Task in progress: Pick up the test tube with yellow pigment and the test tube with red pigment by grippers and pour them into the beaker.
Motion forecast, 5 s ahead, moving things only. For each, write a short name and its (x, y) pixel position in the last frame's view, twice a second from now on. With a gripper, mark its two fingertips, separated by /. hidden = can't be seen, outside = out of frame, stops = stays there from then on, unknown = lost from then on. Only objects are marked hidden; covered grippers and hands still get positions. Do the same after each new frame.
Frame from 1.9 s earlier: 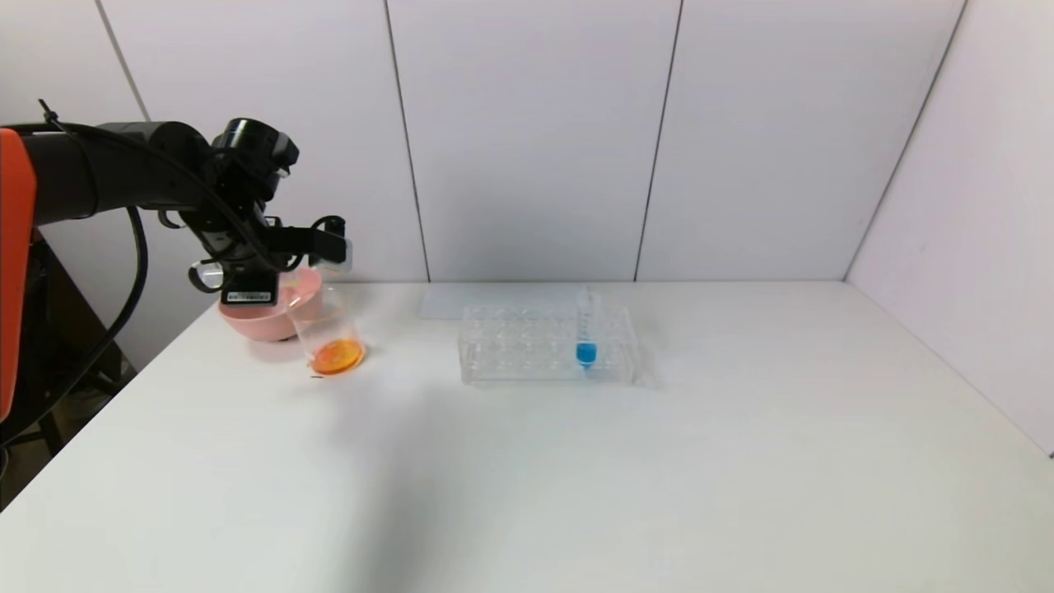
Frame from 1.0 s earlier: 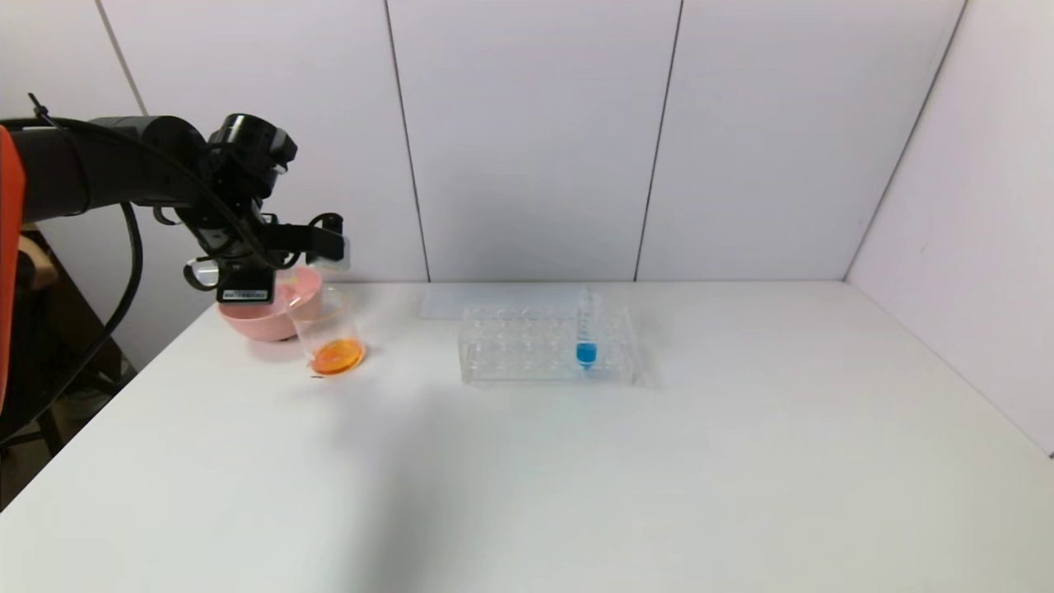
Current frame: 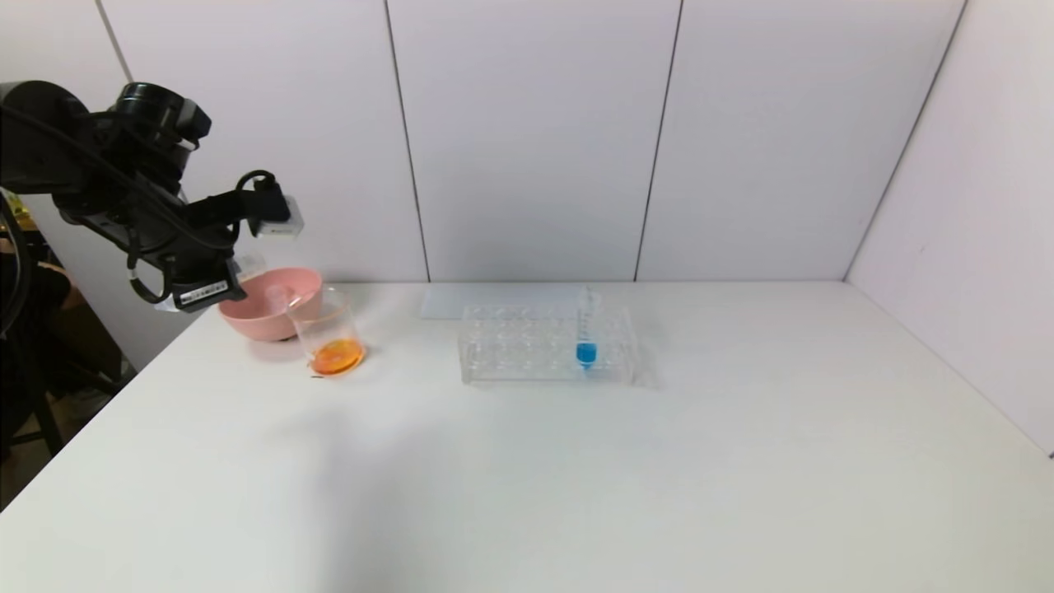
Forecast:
clear test tube with yellow residue: (211, 278) (193, 264) (192, 242) (200, 222) (212, 237) (228, 244) (244, 256) (259, 271) (266, 283) stops
robot's left gripper: (235, 274)/(241, 291) (217, 256)/(228, 273) (204, 230)/(222, 241) (204, 204)/(225, 208) (209, 225)/(230, 224) (216, 221)/(235, 218) (237, 239)/(254, 237) (253, 252)/(269, 250) (259, 264)/(274, 261) stops

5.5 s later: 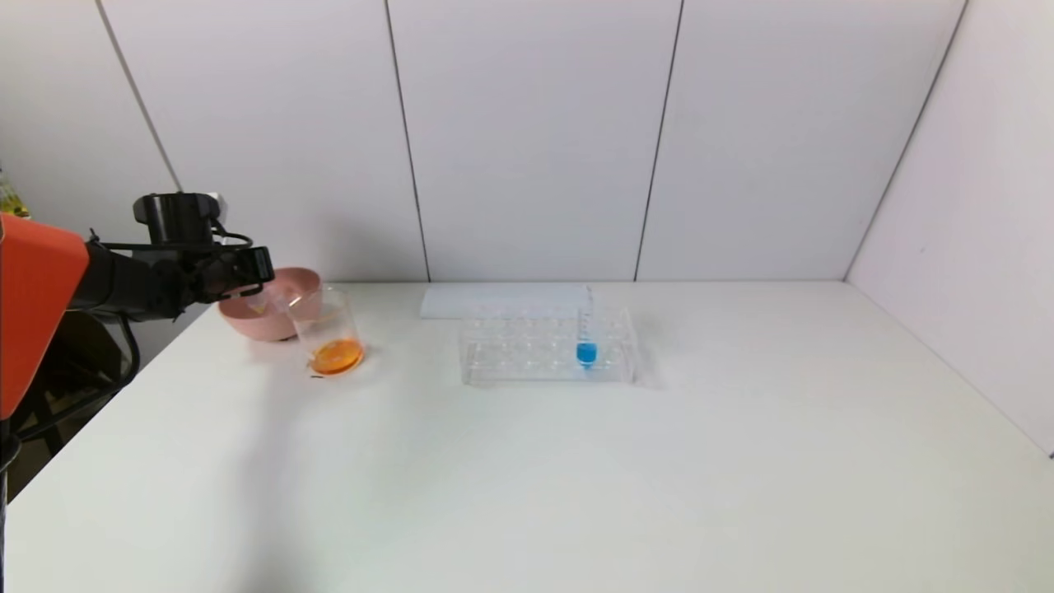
robot's left gripper: (245, 267)/(261, 264) (243, 268)/(259, 266) (227, 269)/(273, 261) (216, 266)/(279, 255) (192, 248)/(263, 237) (117, 221)/(209, 209) outside/(108, 204) outside outside stops

